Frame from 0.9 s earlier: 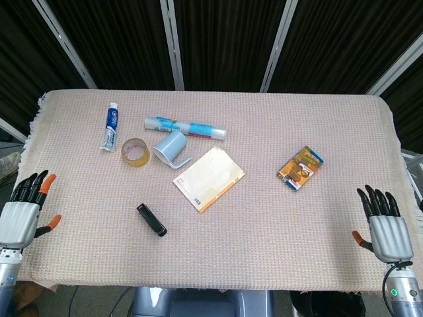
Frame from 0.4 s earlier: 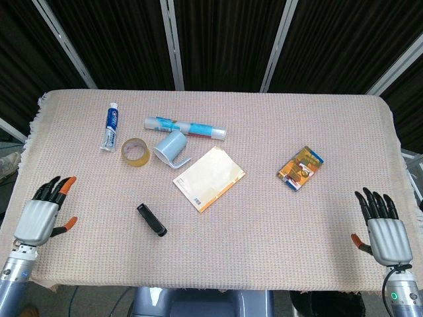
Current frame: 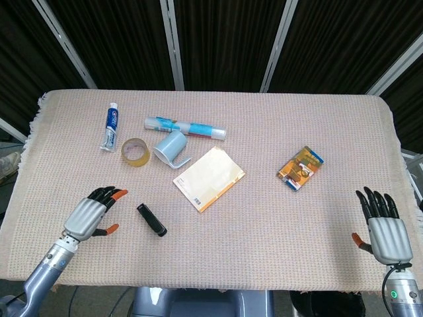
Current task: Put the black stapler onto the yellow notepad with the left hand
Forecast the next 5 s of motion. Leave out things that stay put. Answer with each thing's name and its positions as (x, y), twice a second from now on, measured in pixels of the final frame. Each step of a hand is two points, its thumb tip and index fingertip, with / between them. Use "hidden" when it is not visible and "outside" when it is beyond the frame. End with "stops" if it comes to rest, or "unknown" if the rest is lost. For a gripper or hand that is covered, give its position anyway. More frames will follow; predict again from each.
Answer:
black stapler: (152, 220) (152, 220) (152, 220) (154, 217) (159, 204) (181, 190) (193, 181) (201, 177) (207, 181) stops
left robot hand: (118, 225)/(126, 192) (137, 228)/(148, 203) (149, 225)/(157, 210) (153, 221)/(157, 208) (159, 209)/(160, 197) (181, 195)/(183, 184) (194, 186)/(195, 175) (202, 182)/(205, 168) (208, 190)/(218, 162) (200, 191)/(211, 151) (137, 213)/(147, 171)
right robot hand: (353, 233)/(357, 191) (355, 233)/(360, 191) (356, 233)/(362, 190) (355, 233)/(360, 191) (356, 234)/(362, 191) (357, 234)/(364, 191) (360, 235)/(368, 191) (361, 237)/(369, 192) (364, 238)/(373, 193) (362, 236)/(369, 192) (365, 234)/(375, 190)

